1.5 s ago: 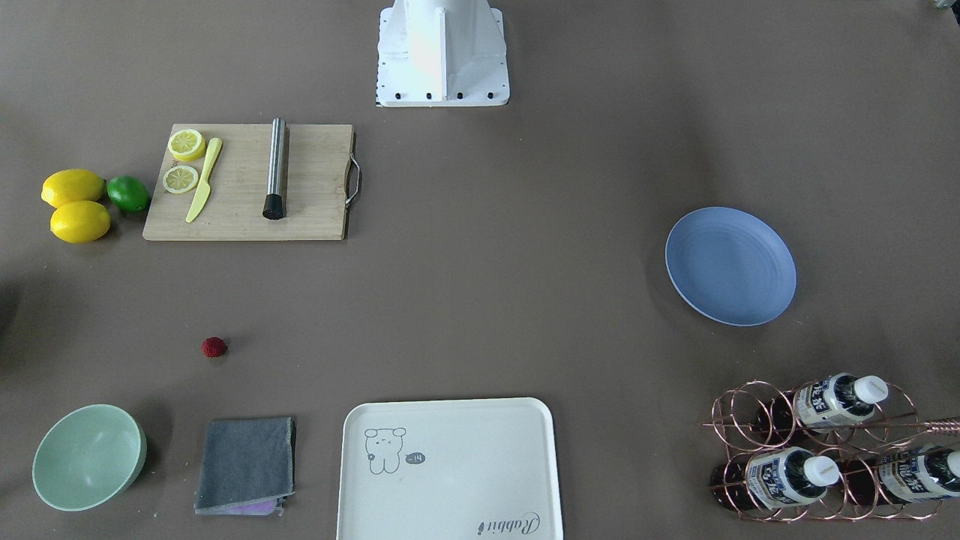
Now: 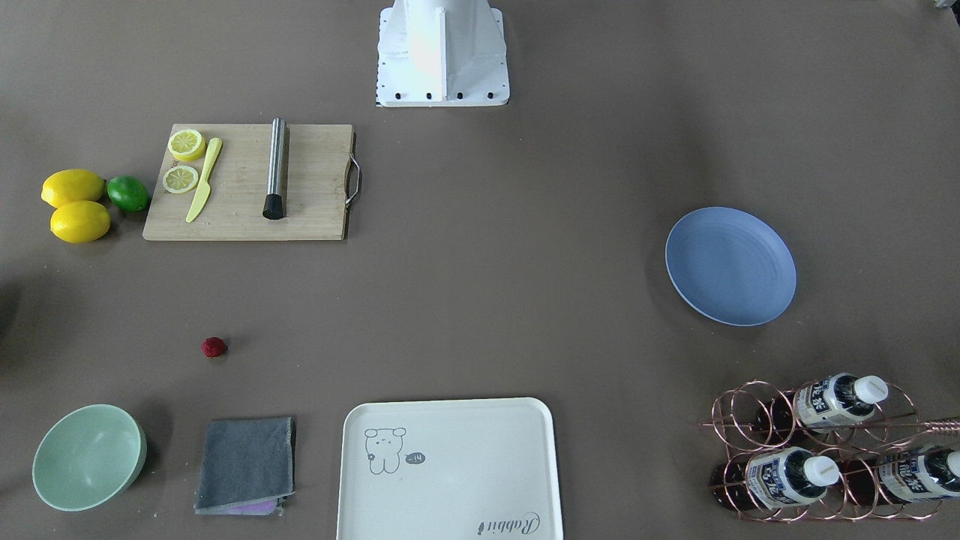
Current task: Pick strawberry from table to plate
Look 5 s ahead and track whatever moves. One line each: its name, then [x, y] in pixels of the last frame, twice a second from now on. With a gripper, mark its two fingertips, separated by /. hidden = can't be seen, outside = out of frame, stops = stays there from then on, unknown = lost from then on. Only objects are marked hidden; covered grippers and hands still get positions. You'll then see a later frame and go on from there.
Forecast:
blue plate: [730, 266] [730, 266] [730, 266] [730, 266] [730, 266] [730, 266] [730, 266] [727, 266] [721, 267] [714, 268] [658, 273]
robot's left gripper: outside outside outside outside outside/[948, 233] [898, 270]/[853, 262] [829, 279]/[790, 274] [818, 286]/[783, 280] [788, 283]/[765, 278] [771, 279]/[769, 278] [748, 275]/[746, 275]

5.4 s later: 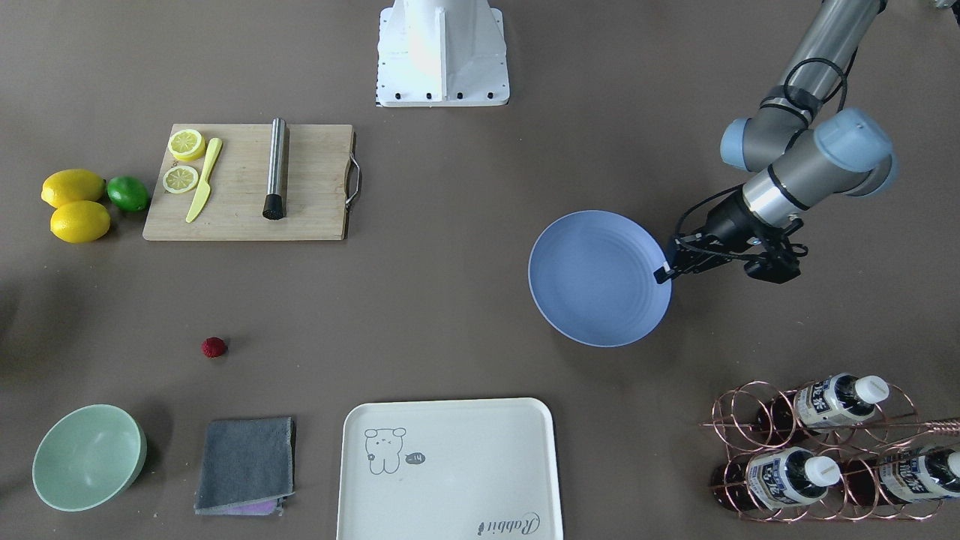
blue plate: [600, 278] [515, 280] [439, 282] stops
robot's left gripper: [653, 282]/[651, 281] [544, 285]/[542, 285] [504, 280]/[502, 280] [508, 281]/[502, 280] [551, 286]/[513, 283] [720, 287]/[675, 281] [956, 265]/[900, 255] outside outside stops
robot's right gripper: outside outside outside outside outside [56, 267]/outside [170, 279]/[107, 285] [234, 313]/[174, 318] [240, 332]/[186, 336] [243, 341]/[191, 345] [240, 345]/[195, 349]

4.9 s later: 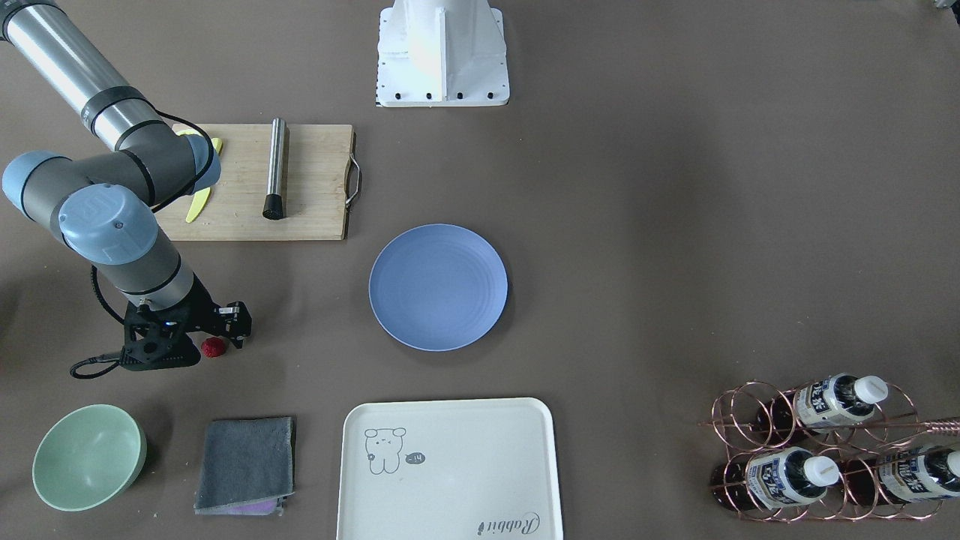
red strawberry: [214, 347] [214, 347] [215, 347] [219, 347] [346, 301] [425, 274] [429, 276] [434, 278] stops
robot's right gripper: [241, 344]/[194, 348] [238, 346]/[196, 350] [231, 351]/[210, 353] [271, 335]/[249, 335] [381, 296]/[361, 293] [443, 278]/[424, 275] [446, 282]/[428, 279] [445, 284]/[427, 281] [449, 285]/[422, 281] [457, 288]/[403, 283] [356, 297]/[289, 295]

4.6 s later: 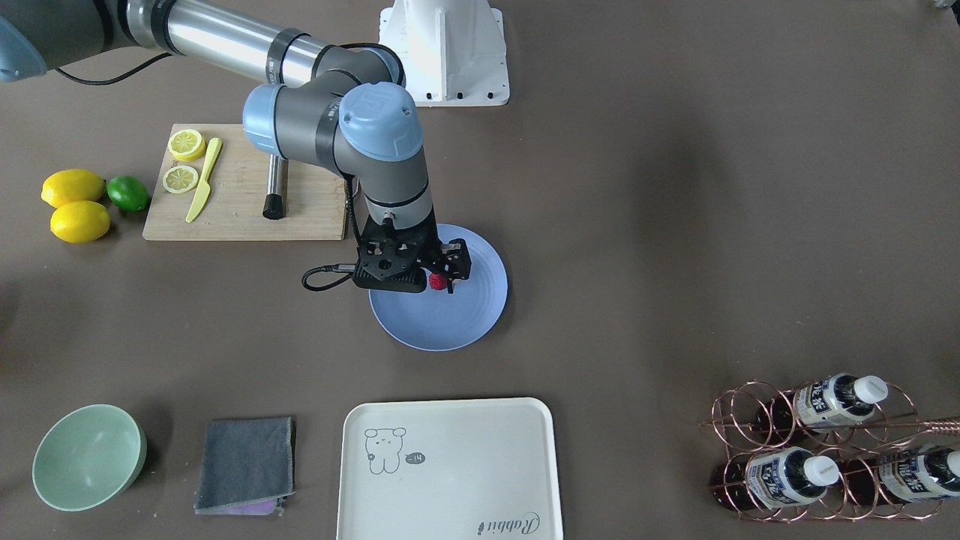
robot's right gripper: [451, 289]/[395, 284] [303, 301]/[232, 301] [2, 286]/outside outside outside outside outside stops

